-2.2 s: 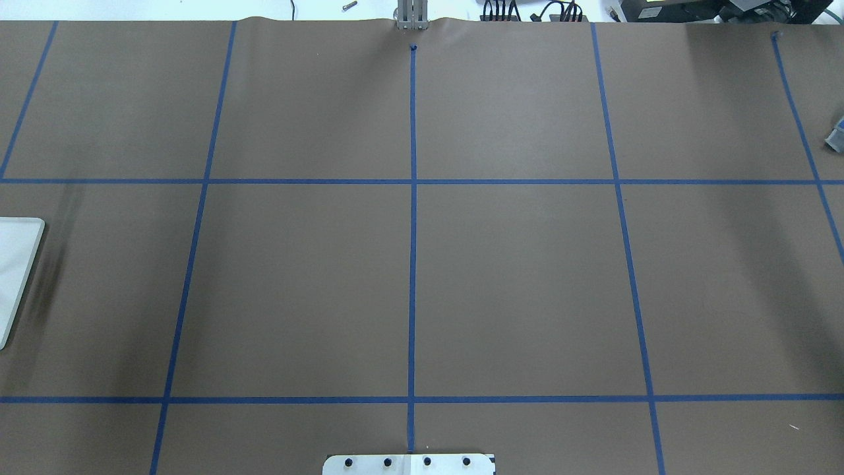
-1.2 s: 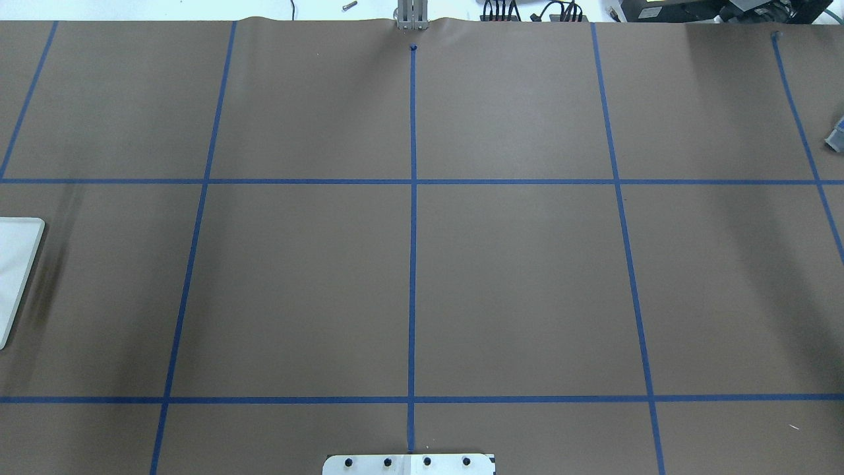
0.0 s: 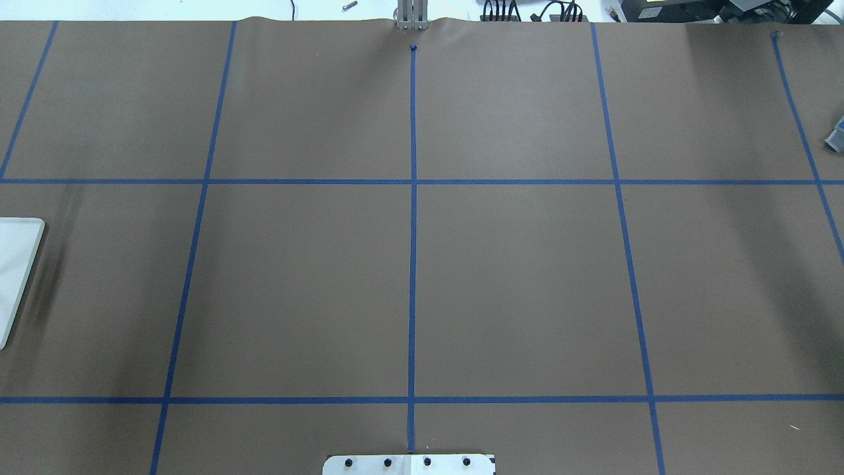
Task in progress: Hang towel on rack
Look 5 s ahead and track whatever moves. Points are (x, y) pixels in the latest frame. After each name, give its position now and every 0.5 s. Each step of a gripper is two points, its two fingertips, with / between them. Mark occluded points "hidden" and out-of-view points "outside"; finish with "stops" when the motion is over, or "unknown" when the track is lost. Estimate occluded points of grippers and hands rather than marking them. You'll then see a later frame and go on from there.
robot's right gripper: outside outside outside outside outside (840, 152)/outside (838, 162)/outside outside outside outside outside

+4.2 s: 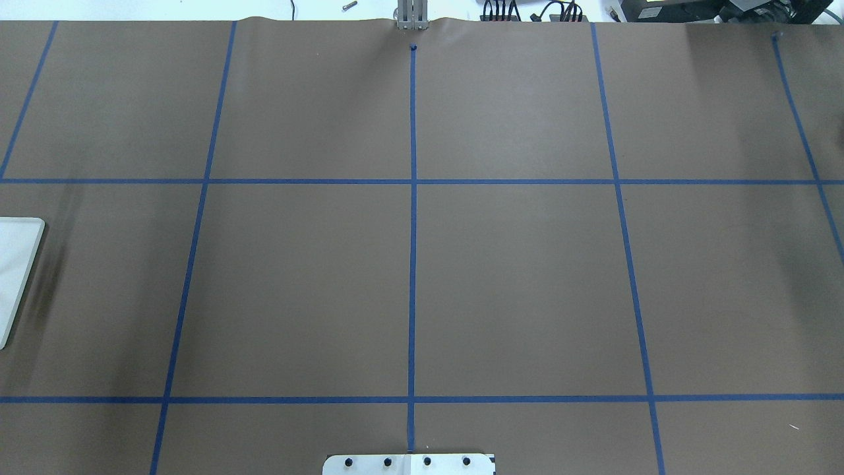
blue and grey towel: hidden hidden hidden (794, 87) (701, 102) (638, 110) (614, 114) (591, 121) (564, 128) (535, 132) (510, 138)
robot's left gripper: outside outside outside outside outside (85, 135)/(123, 100) (115, 126)/(146, 100) (154, 125)/(178, 108) (243, 169)/(262, 138) (300, 168)/(309, 110) (313, 153)/(307, 84)
robot's right gripper: outside outside outside outside (749, 58)/(750, 58) (679, 64)/(681, 63) (651, 69)/(653, 69) (631, 77)/(632, 76) (600, 85)/(601, 85) (571, 86)/(573, 86) (542, 94)/(543, 94)

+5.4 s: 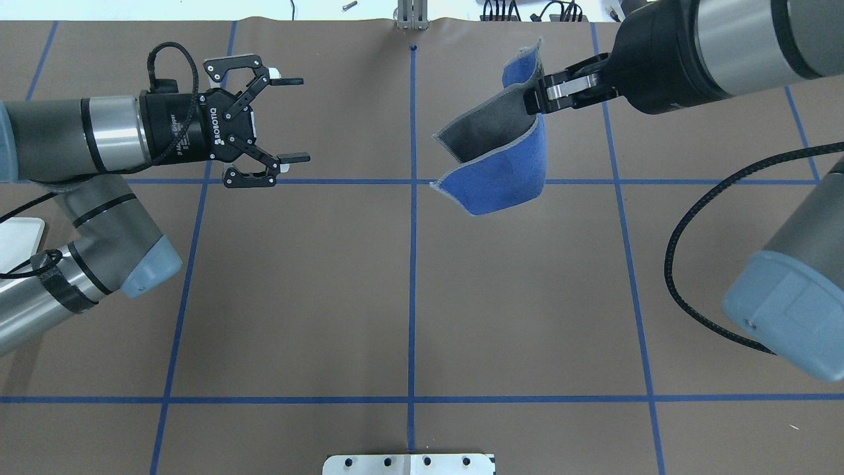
blue and grey towel: (496, 145) (468, 161) (450, 162) (433, 163) (430, 162) (430, 160) (429, 161) (426, 164) (421, 168) (417, 174) (415, 185)
robot's left gripper: (309, 152)/(303, 84) (317, 141)/(321, 98) (358, 176)/(360, 112) (377, 183)/(371, 110) (377, 181)/(367, 108) (374, 185)/(364, 111) (375, 186)/(365, 113) stops
robot's right gripper: (527, 104)/(529, 104) (497, 120)/(499, 120) (475, 127)/(476, 126) (454, 131)/(456, 130) (452, 130)/(454, 130) (453, 126)/(455, 126) (448, 131)/(450, 130) (443, 136)/(444, 135) (435, 137)/(436, 137) (424, 160)/(426, 160) (420, 172)/(422, 172)

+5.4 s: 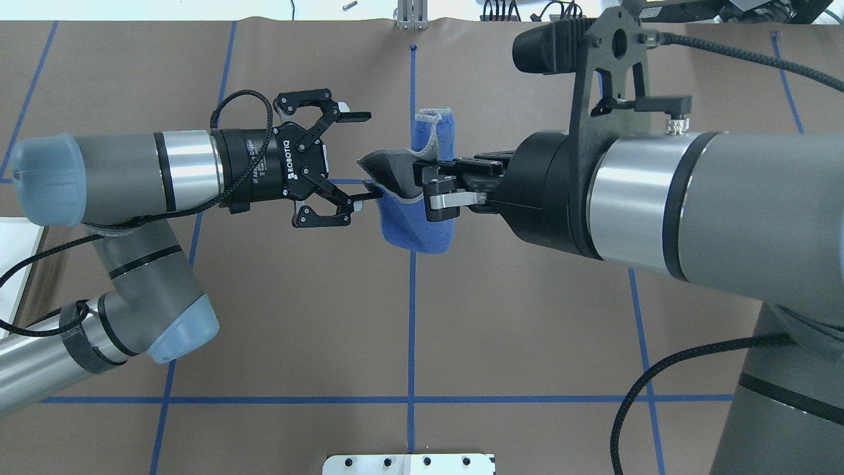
blue and grey towel: (415, 185) (415, 186) (416, 185) (414, 183) (390, 194) (349, 186) (280, 156) (174, 172) (67, 188) (13, 214) (8, 260)
robot's left gripper: (379, 191)/(368, 119) (382, 199)/(372, 128) (389, 206)/(384, 151) (389, 187)/(389, 186) (378, 177)/(378, 175) (343, 144)/(343, 143) (248, 78)/(248, 77) (111, 60)/(111, 59) outside outside outside
robot's right gripper: (416, 172)/(418, 171) (413, 173)/(415, 173) (412, 174)/(413, 174) (412, 175)/(414, 174) (415, 172)/(422, 170) (434, 170)/(496, 160) (471, 153)/(543, 145) (511, 143)/(579, 137) (525, 135)/(592, 131) (531, 131)/(598, 128) (547, 133)/(614, 131)

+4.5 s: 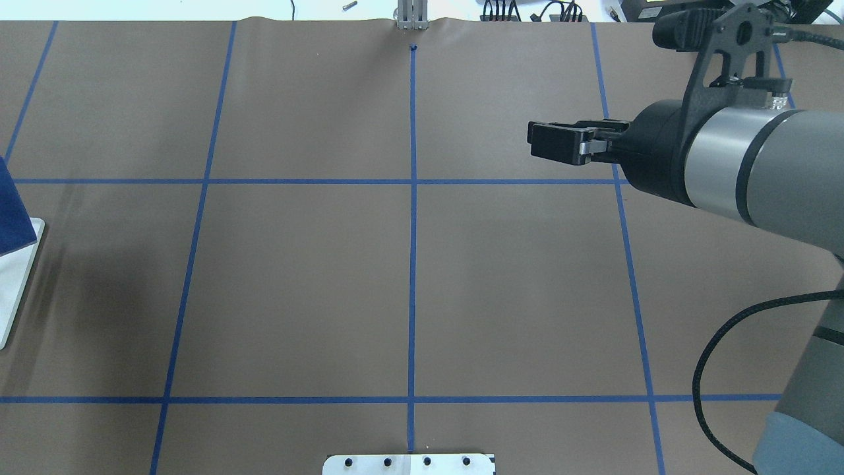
blue and grey towel: (13, 215) (8, 262) (10, 274) (8, 272) stops
robot's right gripper: (531, 131)/(598, 128) (549, 133)/(615, 131) (612, 120)/(680, 121) (679, 118)/(752, 111) (690, 113)/(764, 103) (692, 110)/(766, 100) (709, 110)/(783, 100) (768, 104)/(842, 88) outside outside outside

